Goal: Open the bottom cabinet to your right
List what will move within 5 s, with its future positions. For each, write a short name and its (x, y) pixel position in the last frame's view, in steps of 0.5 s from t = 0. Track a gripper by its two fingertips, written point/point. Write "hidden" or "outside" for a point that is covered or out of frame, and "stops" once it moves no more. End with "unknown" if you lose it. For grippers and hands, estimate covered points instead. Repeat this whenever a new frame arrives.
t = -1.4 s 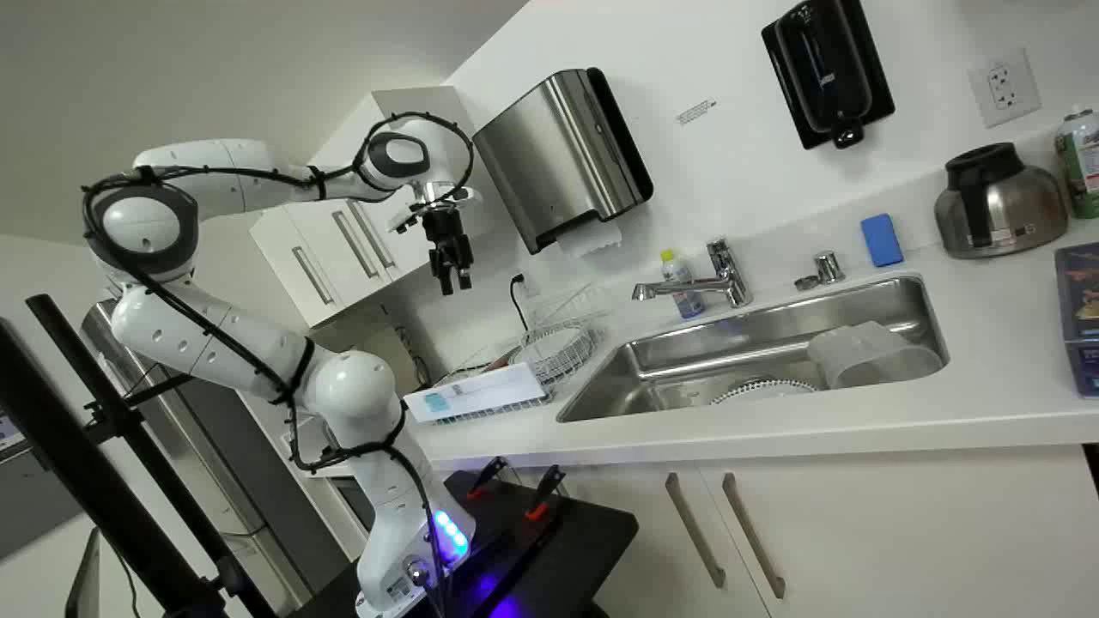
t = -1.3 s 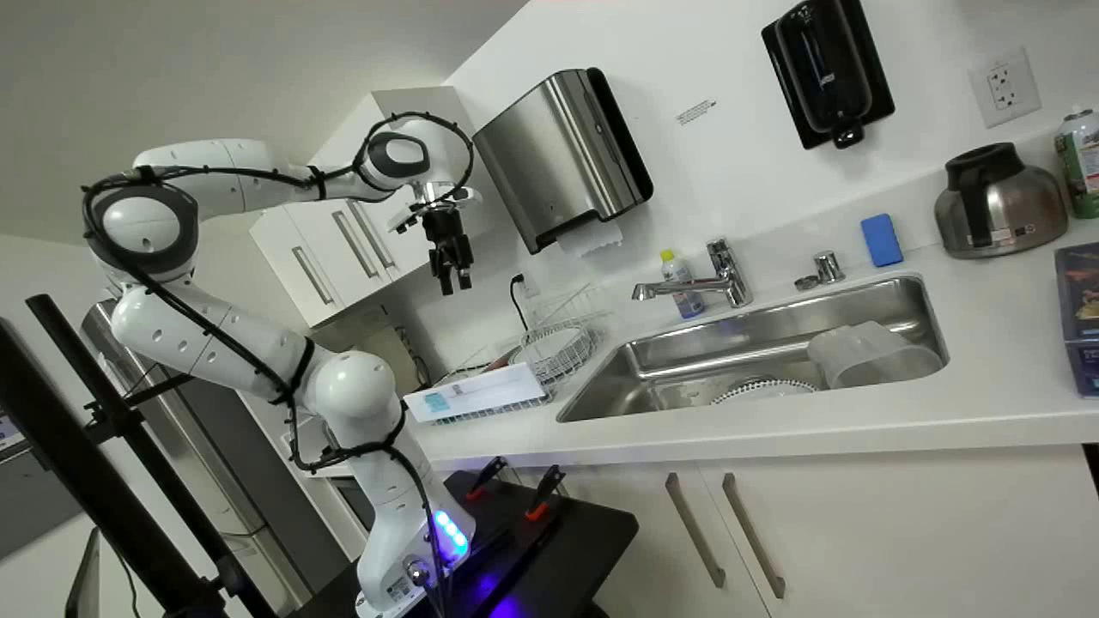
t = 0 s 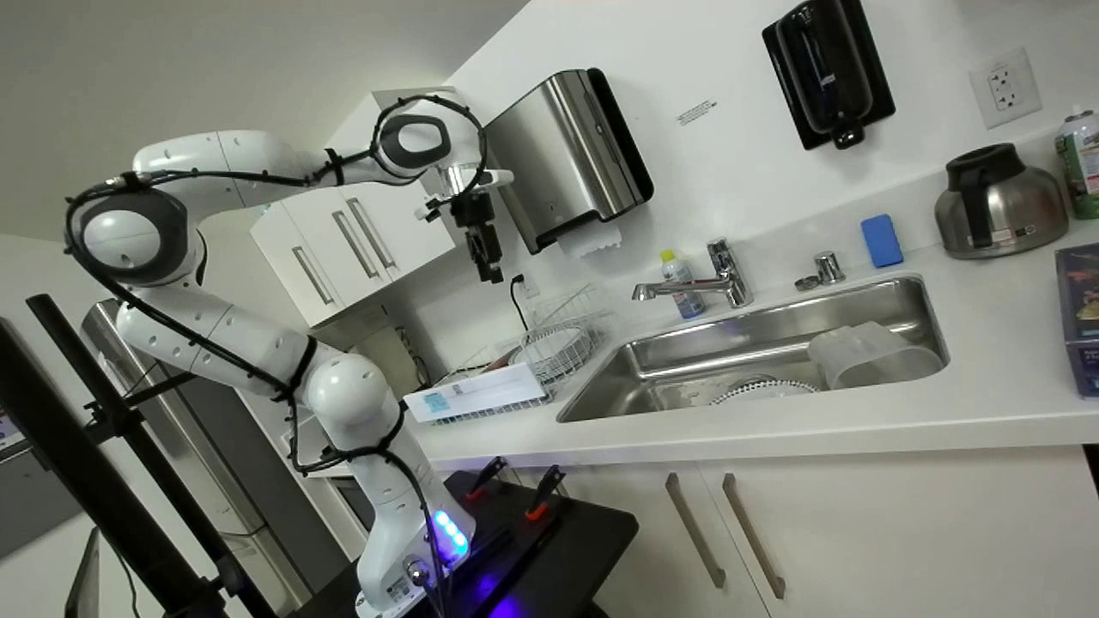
gripper: (499, 282)/(487, 280) (548, 336)/(547, 316) (559, 357)/(560, 333) (569, 363)/(575, 335) (609, 412)/(633, 367) (646, 490)/(689, 446) (654, 497)/(698, 453) (660, 540)/(712, 500) (679, 588)/(735, 559) (702, 581)/(759, 564) (707, 576)/(764, 559)

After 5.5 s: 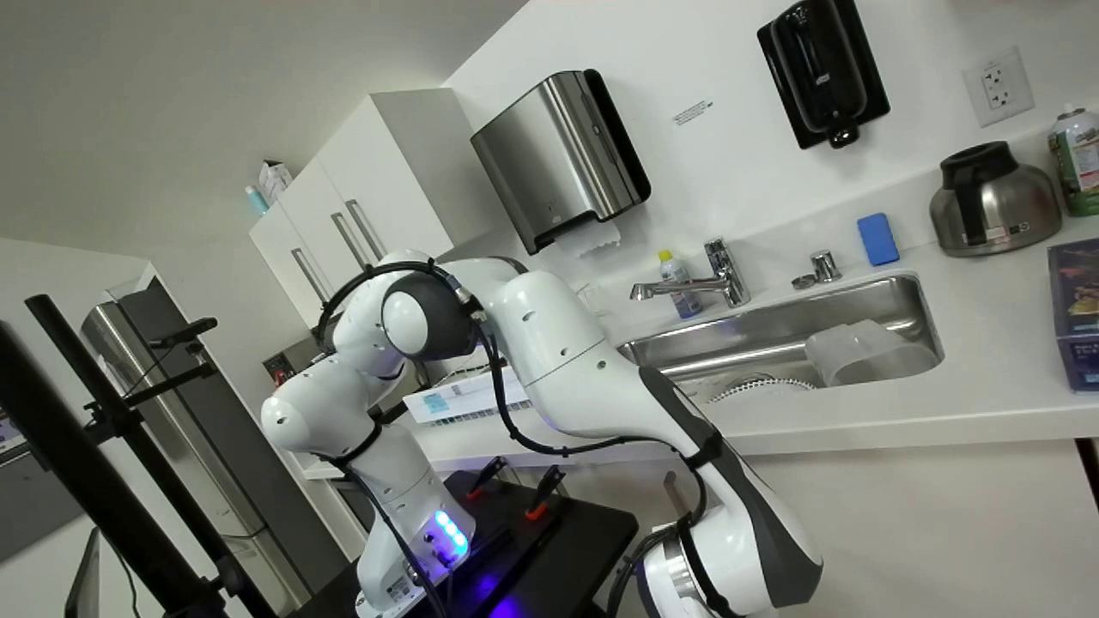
gripper: (715, 549)/(769, 537) (715, 534)/(766, 524) (722, 524)/(774, 518) (722, 520)/(774, 517) (723, 515)/(775, 513) (722, 513)/(774, 510) (733, 507)/(765, 506) (736, 507)/(744, 507) (736, 510)/(744, 509) (735, 526)/(743, 525) (735, 550)/(744, 549)

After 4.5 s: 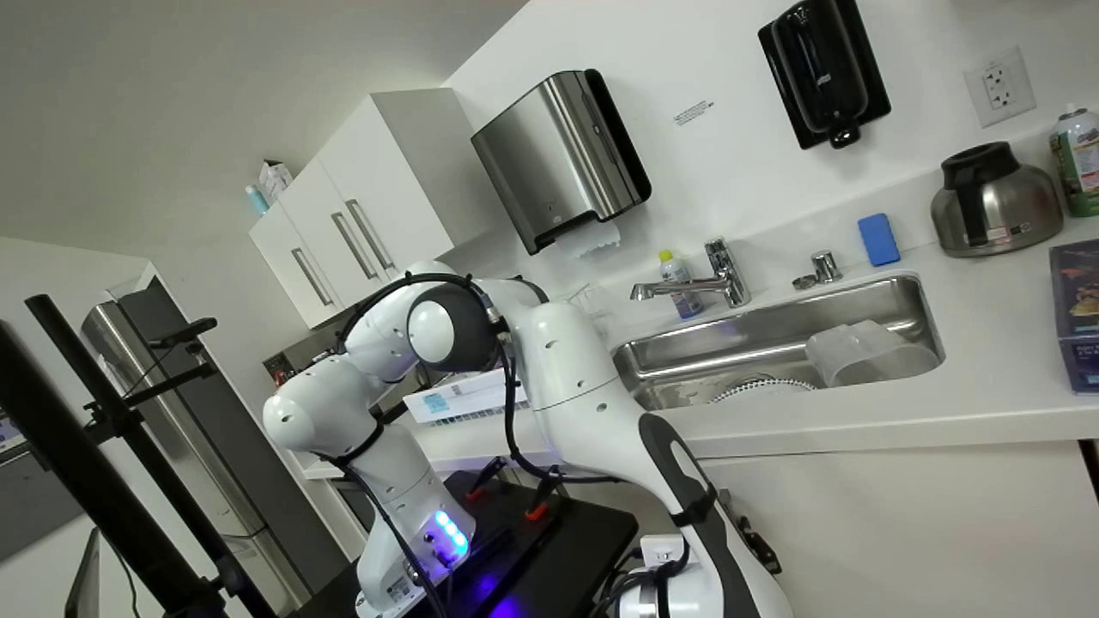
white cabinet door with metal handle: (920, 536) (928, 538) (936, 540) (964, 545) (999, 546) (1021, 544) stops
gripper: (735, 527)/(743, 527) (736, 552)/(745, 551) (742, 588)/(752, 587) outside outside outside outside (837, 511)/(862, 398) (734, 446)/(758, 354) (732, 423)/(753, 335) (646, 337)/(665, 271)

